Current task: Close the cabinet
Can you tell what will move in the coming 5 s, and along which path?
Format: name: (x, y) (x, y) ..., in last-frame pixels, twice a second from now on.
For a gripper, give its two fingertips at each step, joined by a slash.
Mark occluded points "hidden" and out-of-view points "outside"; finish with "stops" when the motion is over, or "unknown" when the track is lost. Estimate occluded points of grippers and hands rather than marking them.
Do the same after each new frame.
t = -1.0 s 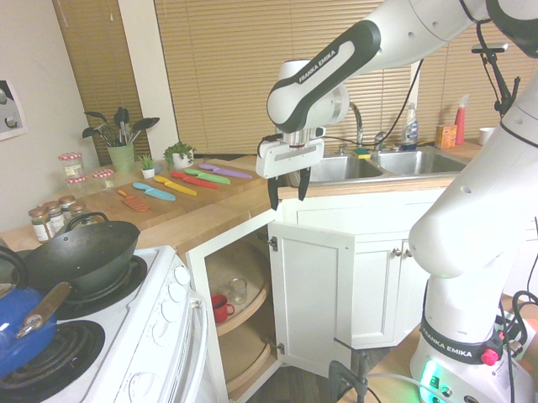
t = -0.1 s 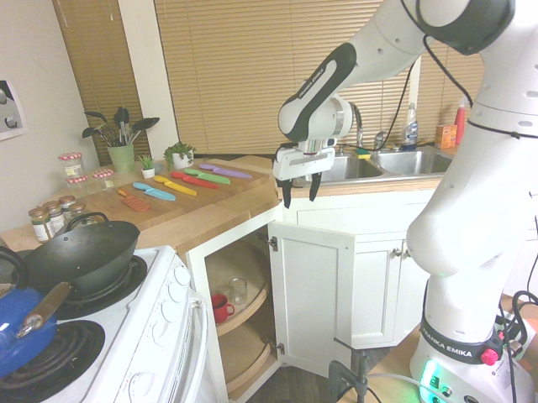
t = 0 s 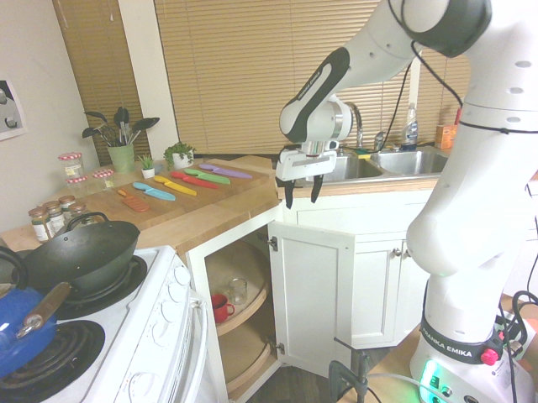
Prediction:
white cabinet door: (313, 301) (313, 301) (313, 301) (313, 301) (313, 301) (313, 301) (313, 301) (313, 301) (309, 308) (297, 316) (279, 321)
robot gripper: (289, 208)/(314, 202) (308, 207)/(330, 204) (324, 219)/(344, 216) (328, 229)/(348, 229) (326, 232)/(343, 233) (327, 232)/(340, 233) (330, 232)/(337, 232) (335, 234)/(339, 233) (325, 241)/(328, 239) (306, 252)/(309, 250) (282, 258)/(285, 256)

